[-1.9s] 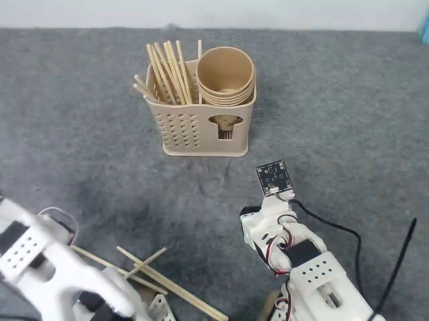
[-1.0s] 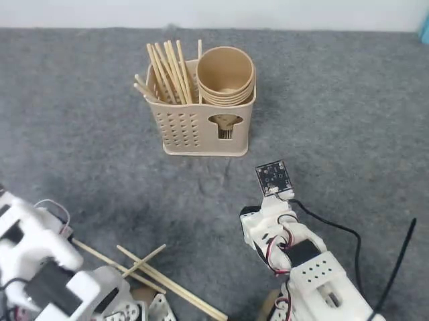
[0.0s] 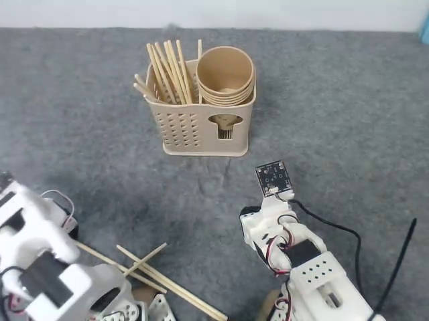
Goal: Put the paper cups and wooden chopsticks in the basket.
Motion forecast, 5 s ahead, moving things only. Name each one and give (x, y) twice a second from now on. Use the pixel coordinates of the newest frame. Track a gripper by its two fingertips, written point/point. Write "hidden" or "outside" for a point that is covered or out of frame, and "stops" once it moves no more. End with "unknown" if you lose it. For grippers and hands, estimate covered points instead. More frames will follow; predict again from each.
wooden chopstick: (111, 262) (99, 259) (83, 237) (83, 150) (110, 49) (129, 14) (136, 41) (139, 56) (159, 79) (165, 86) (166, 87)
wooden chopstick: (123, 277) (121, 280) (121, 284) stops
left gripper: (66, 233)/(62, 237) (61, 224)/(57, 228) (49, 198)/(44, 202) (51, 118)/(46, 122) (79, 32)/(73, 33) (98, 0)/(91, 0) (105, 13)/(98, 16) (113, 19)/(104, 21) (145, 23)/(93, 35) (107, 129)/(76, 133) (136, 219)/(117, 219)

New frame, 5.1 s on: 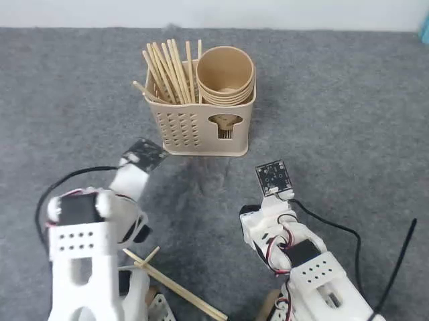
wooden chopstick: (166, 87) (166, 87) (166, 87) (166, 87) (166, 85) (170, 77) (168, 86) stops
wooden chopstick: (121, 286) (121, 286) (120, 286) (121, 279) (124, 248) (127, 207) (104, 201) (81, 146) (111, 80) (152, 56) (160, 75)
stack of brown paper cups: (226, 80) (226, 80) (226, 80) (226, 80) (226, 78) (225, 70) (223, 80) stops
left gripper: (146, 235)/(129, 234) (155, 244)/(140, 240) (158, 249)/(148, 245) (155, 241)/(150, 238) (150, 204)/(144, 202) (138, 165)/(133, 164) (107, 158)/(101, 158) (69, 108)/(63, 111) (89, 52)/(83, 56) (126, 27)/(120, 30) (144, 20)/(118, 23)

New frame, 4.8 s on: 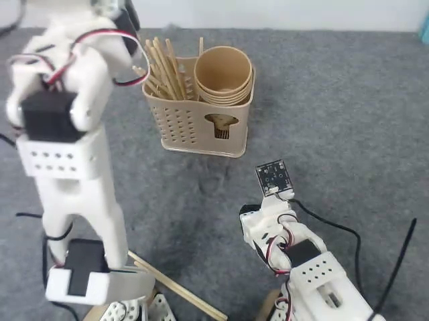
wooden chopstick: (157, 61) (166, 96) (166, 98) stops
wooden chopstick: (172, 282) (172, 282) (172, 282) (172, 282) (172, 282) (172, 282) (172, 280) (171, 276) (171, 272) (163, 188) (166, 135)
left gripper: (133, 28)/(127, 31) (162, 7)/(106, 11) (110, 96)/(74, 99) (59, 184)/(43, 186) (42, 210)/(31, 213) (34, 221)/(25, 224) (29, 225)/(21, 229) (27, 225)/(20, 229) (25, 225)/(18, 229) (28, 222)/(20, 225) (29, 221)/(21, 224)
right gripper: (247, 223)/(252, 220) (247, 223)/(252, 220) (235, 232)/(240, 228) (224, 242)/(229, 236) (215, 266)/(221, 259) (207, 294)/(215, 284) (206, 305)/(213, 295) (210, 304)/(215, 297) (213, 303)/(217, 299) (185, 238)/(189, 233) (174, 175)/(182, 170)

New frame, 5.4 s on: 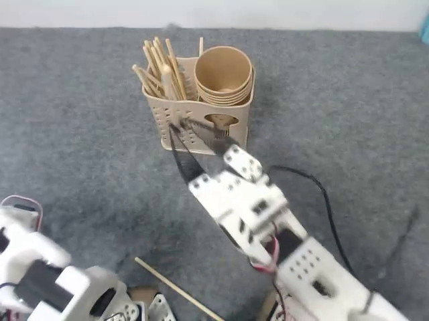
wooden chopstick: (168, 86) (170, 77) (172, 69) (170, 80) (167, 96) (164, 128) (177, 154) (180, 128) (171, 113) (163, 106) (153, 98)
wooden chopstick: (166, 100) (168, 89) (171, 77) (169, 87) (166, 102) (165, 131) (179, 154) (183, 128) (174, 112) (166, 106) (156, 98)
wooden chopstick: (172, 98) (166, 98) (161, 98) (141, 127) (119, 163) (101, 193) stops
beige plastic basket: (200, 108) (201, 101) (202, 95) (198, 102) (193, 112) (189, 128) (199, 135) (199, 111) (189, 93) (181, 83) (171, 77)
stack of brown paper cups: (223, 80) (225, 70) (226, 60) (221, 76) (214, 98) (207, 133) (223, 146) (226, 107) (215, 81) (207, 67) (198, 66)
right gripper: (170, 125)/(180, 120) (163, 99)/(172, 92) (156, 73)/(164, 64) (161, 92)/(171, 83) (170, 123)/(181, 114) (179, 158)/(191, 149) (201, 159)/(213, 153) (200, 122)/(212, 117) (187, 99)/(199, 95) (179, 88)/(190, 83) (176, 83)/(187, 78)

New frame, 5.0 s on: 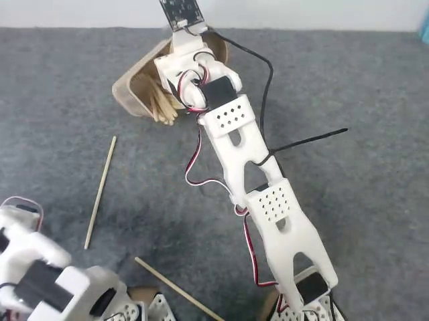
wooden chopstick: (153, 98) (152, 98) (151, 98) (151, 98) (151, 98) (147, 93) (141, 83) (139, 78) (139, 72) (143, 66) (145, 62)
wooden chopstick: (156, 98) (155, 98) (154, 98) (153, 98) (153, 98) (150, 93) (143, 83) (141, 78) (142, 72) (146, 66) (148, 62)
beige plastic basket: (171, 77) (170, 78) (169, 78) (169, 79) (169, 79) (168, 75) (166, 69) (166, 64) (165, 56) (162, 48) (159, 43)
stack of brown paper cups: (198, 66) (197, 66) (197, 66) (196, 66) (197, 66) (195, 65) (194, 63) (194, 59) (192, 50) (187, 36) (179, 26)
left gripper: (30, 221)/(23, 224) (54, 178)/(48, 181) (78, 135)/(72, 138) (113, 100)/(108, 105) (142, 85)/(135, 91) (135, 80)/(125, 86) (130, 77)/(117, 82) (131, 71)/(119, 77) (131, 65)/(119, 72) (130, 59)/(120, 66) (128, 57)/(118, 64)
right gripper: (176, 83)/(187, 78) (176, 84)/(187, 79) (176, 84)/(187, 80) (176, 85)/(187, 80) (176, 85)/(187, 80) (175, 85)/(187, 80) (175, 85)/(186, 81) (176, 85)/(188, 81) (177, 83)/(189, 78) (188, 68)/(199, 63) (216, 52)/(226, 49)

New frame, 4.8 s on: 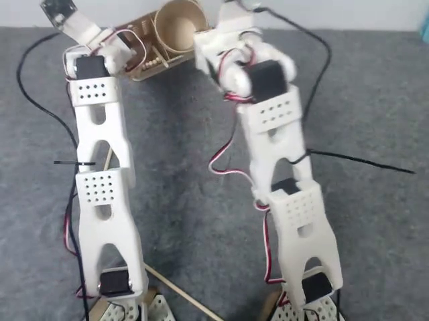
wooden chopstick: (146, 63) (144, 62) (144, 63) (143, 64) (141, 65) (136, 68) (133, 70) (132, 73) (134, 78) (136, 81) (139, 86)
wooden chopstick: (149, 62) (147, 61) (146, 62) (146, 63) (144, 64) (139, 67) (135, 69) (134, 73) (136, 78) (139, 80) (141, 85)
beige plastic basket: (159, 43) (158, 42) (157, 43) (156, 43) (154, 44) (152, 46) (148, 50) (149, 57) (153, 65) (157, 66) (156, 70)
stack of brown paper cups: (181, 27) (177, 25) (175, 25) (173, 26) (174, 30) (174, 39) (172, 45) (173, 53) (176, 63) (180, 66) (174, 66)
left gripper: (129, 58)/(119, 65) (126, 57)/(117, 64) (126, 58)/(117, 64) (125, 58)/(117, 65) (124, 58)/(117, 65) (122, 60)/(115, 66) (117, 64)/(111, 68) (115, 66)/(109, 71) (119, 69)/(113, 73) (122, 71)/(116, 75) (127, 77)/(121, 81)
right gripper: (206, 53)/(217, 49) (229, 51)/(240, 49) (213, 48)/(224, 47) (197, 43)/(208, 45) (183, 38)/(196, 44) (182, 42)/(193, 50) (185, 46)/(193, 52) (187, 56)/(195, 59) (194, 67)/(202, 67) (198, 68)/(207, 69) (192, 68)/(200, 69)

